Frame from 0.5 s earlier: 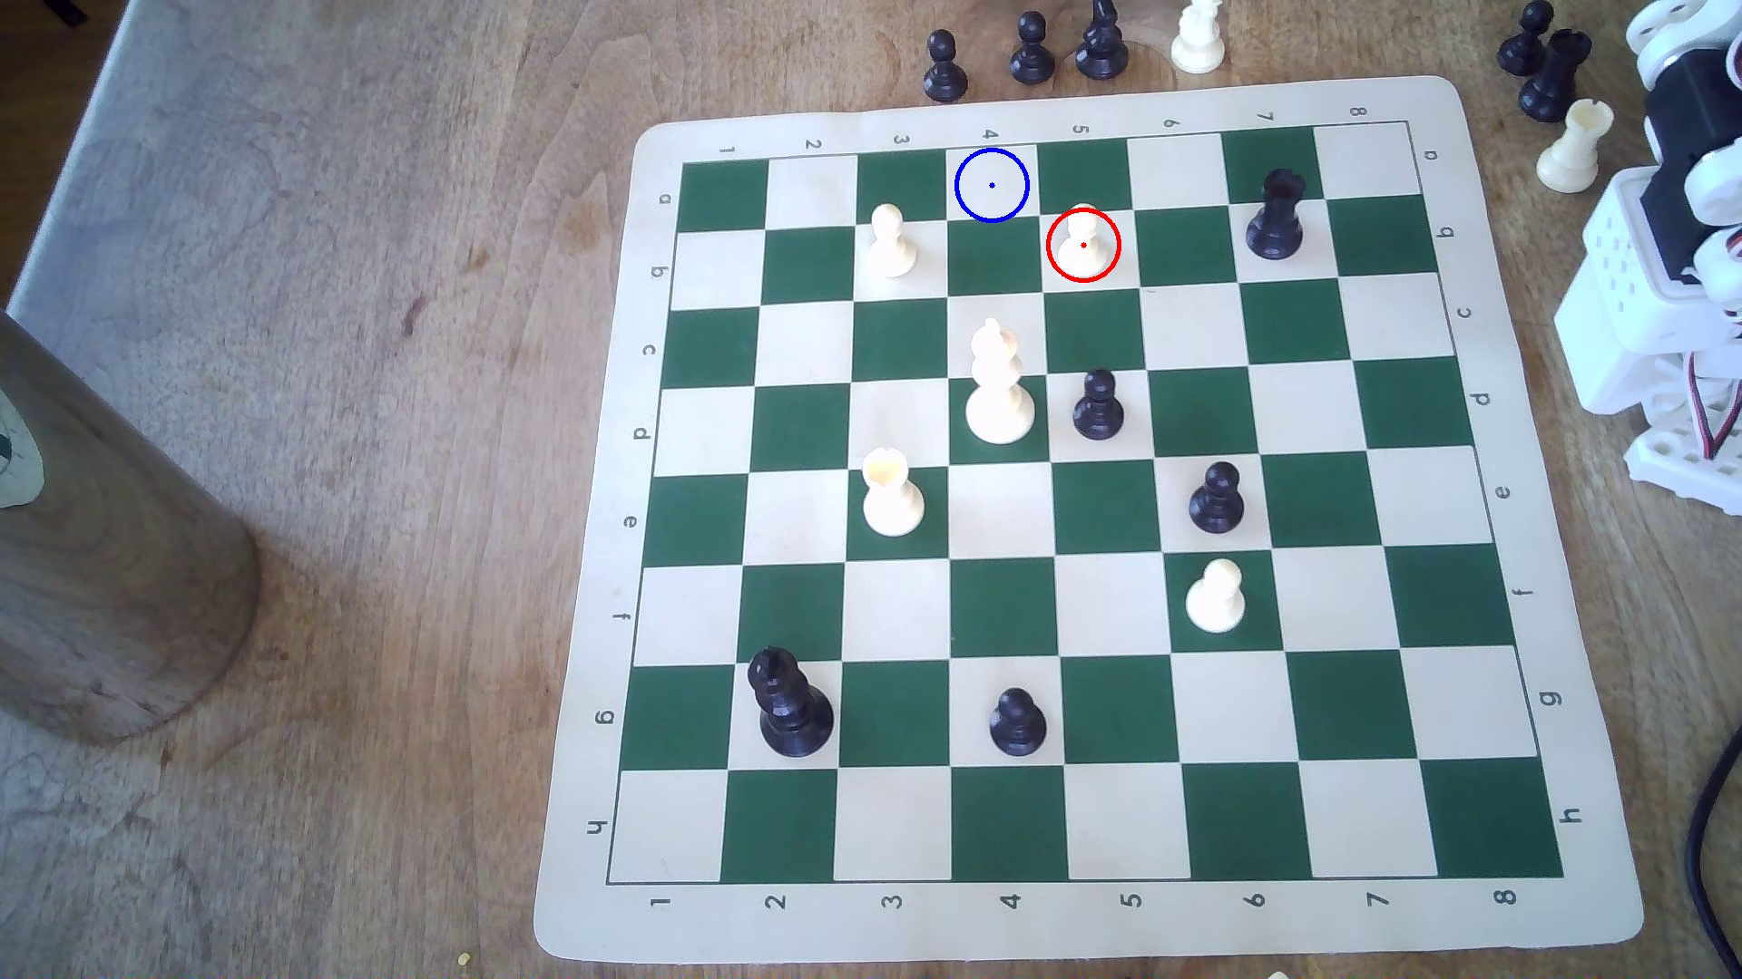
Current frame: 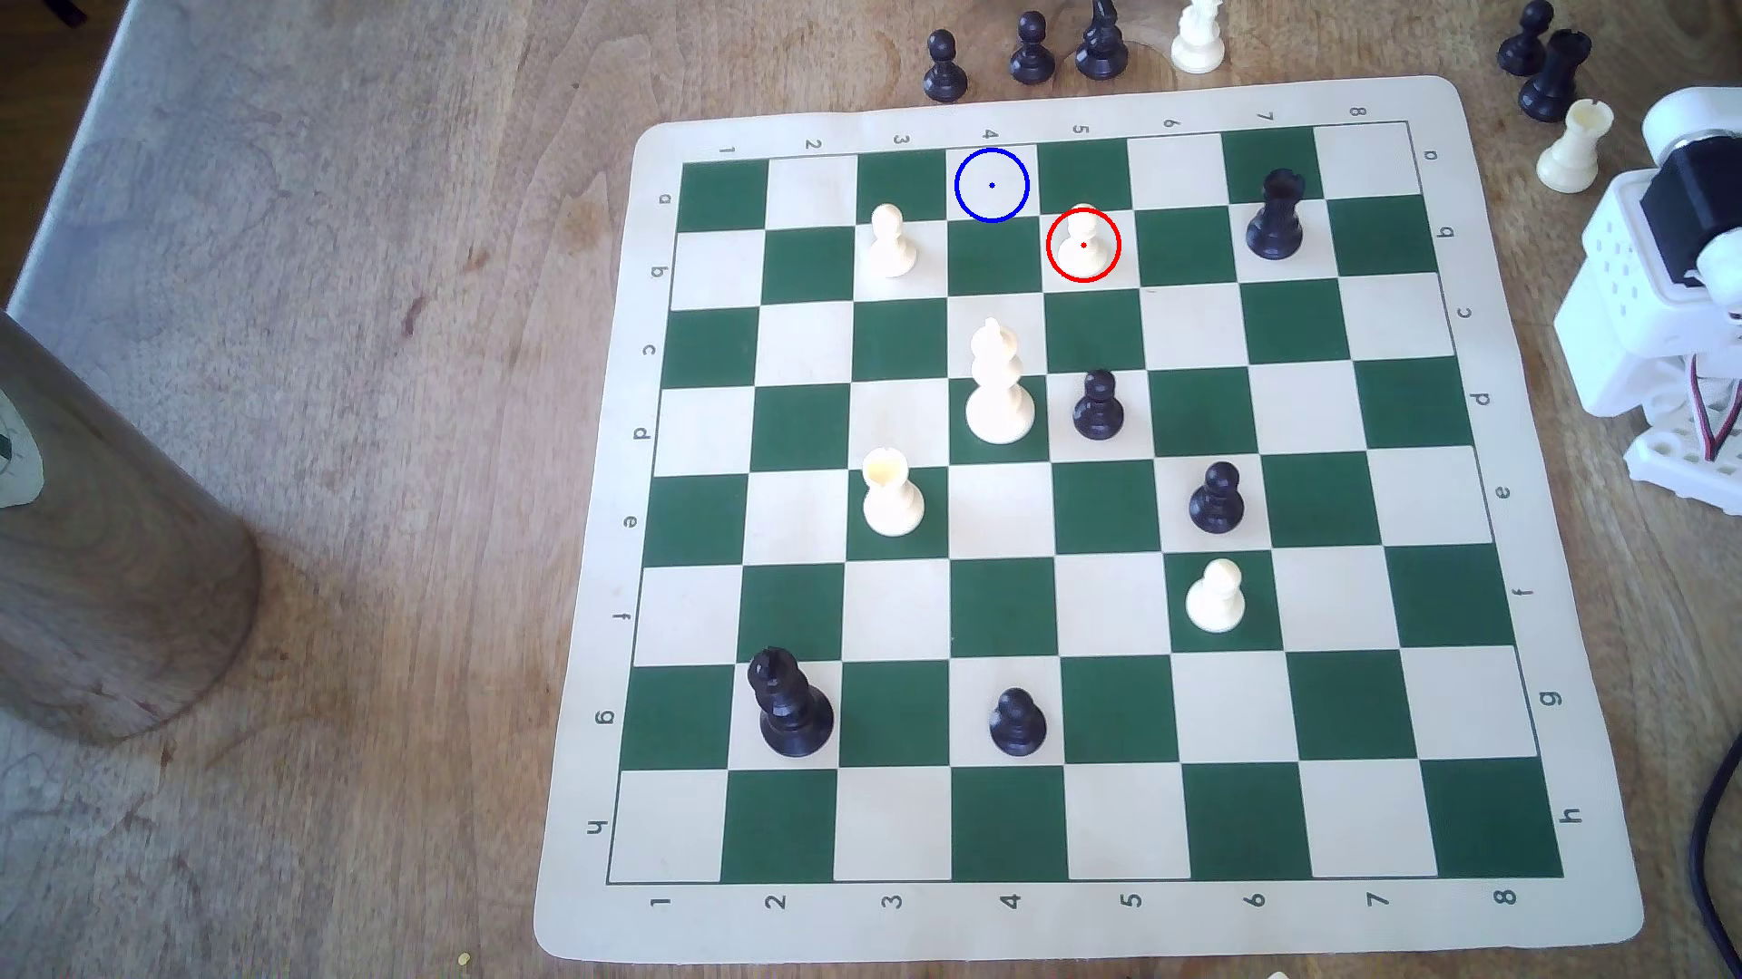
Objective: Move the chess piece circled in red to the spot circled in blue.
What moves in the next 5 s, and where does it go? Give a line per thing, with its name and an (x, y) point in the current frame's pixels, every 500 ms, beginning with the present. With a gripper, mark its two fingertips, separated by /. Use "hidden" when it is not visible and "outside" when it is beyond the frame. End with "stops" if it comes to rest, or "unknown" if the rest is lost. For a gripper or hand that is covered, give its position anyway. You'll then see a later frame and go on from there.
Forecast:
white pawn: (1083, 242) (1083, 242) (1083, 242) (1083, 242) (1083, 242) (1083, 242) (1083, 242) (1083, 242) (1083, 242) (1065, 215) (1020, 149)
gripper: outside outside (1300, 35)/(1301, 25) (1181, 130)/(1191, 105) (1106, 196)/(1129, 160) (1097, 256)/(1120, 219) (1079, 254)/(1104, 216) (1064, 243)/(1089, 207) (1055, 249)/(1065, 234) (1075, 230)/(1082, 220) (1013, 143)/(1021, 132)

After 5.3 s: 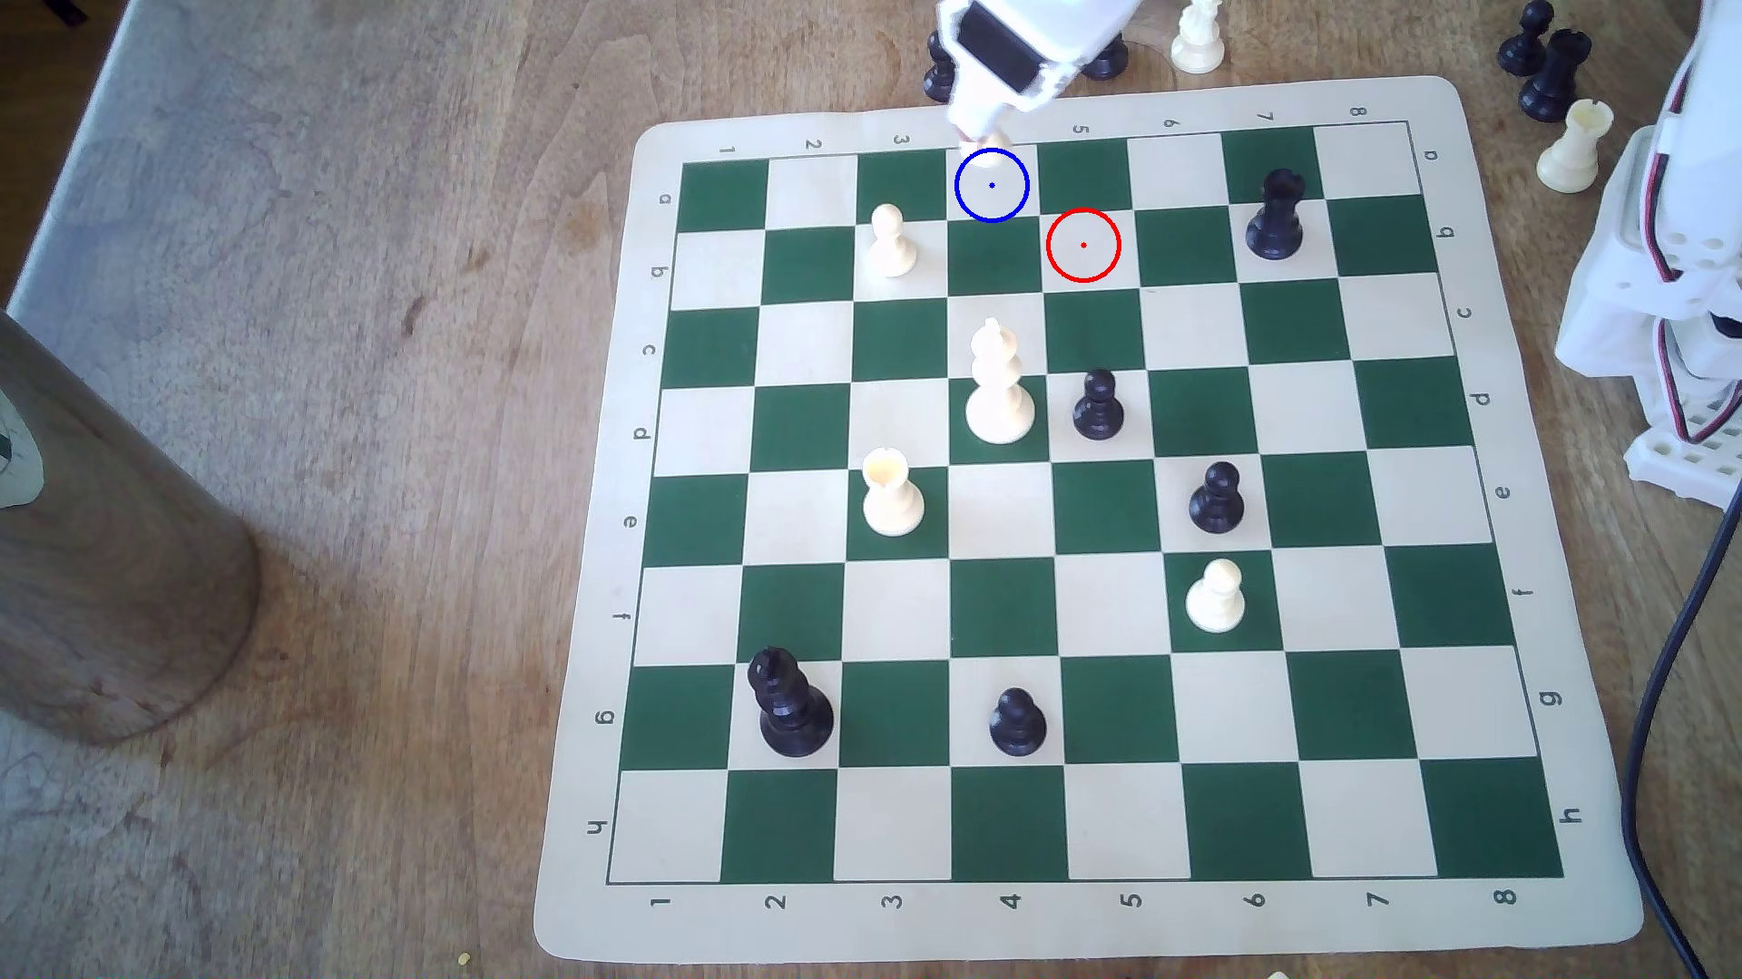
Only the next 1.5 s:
white pawn: (985, 120) (990, 169) stops
gripper: (964, 146)/(971, 135) (962, 180)/(968, 169) (970, 181)/(977, 170) (959, 186)/(984, 145)

